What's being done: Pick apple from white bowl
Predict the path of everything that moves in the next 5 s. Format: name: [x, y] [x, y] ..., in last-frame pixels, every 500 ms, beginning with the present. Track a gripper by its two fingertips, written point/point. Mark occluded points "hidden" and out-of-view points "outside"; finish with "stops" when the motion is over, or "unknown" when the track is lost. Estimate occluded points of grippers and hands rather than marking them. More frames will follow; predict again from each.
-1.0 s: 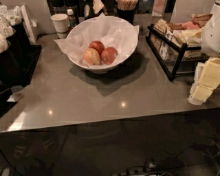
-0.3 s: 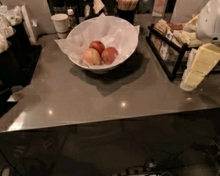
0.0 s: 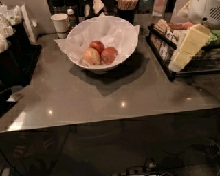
robot gripper with yellow fingers: [174, 69]/[174, 62] [169, 60]/[169, 54] [162, 52]/[163, 46] [144, 46]/[145, 40] [132, 45]/[134, 39] [123, 47]/[125, 41] [112, 51]/[114, 45] [111, 51]/[113, 44] [110, 49]/[111, 43] [108, 54]/[111, 44] [108, 57]/[111, 45]

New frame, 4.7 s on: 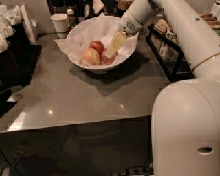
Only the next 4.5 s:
red apple with sticker: [110, 56] [110, 56] [110, 56] [110, 56] [110, 56] [109, 56] [109, 55] [110, 51] [110, 45] [115, 43]
robot gripper with yellow fingers: [108, 56]/[111, 44] [108, 58]/[111, 46] [107, 59]/[110, 47] [107, 61]/[110, 49] [107, 63]/[110, 51] [106, 63]/[109, 52] [107, 61]/[109, 51] [107, 58]/[109, 48] [107, 53]/[109, 42] [113, 51]/[114, 40]

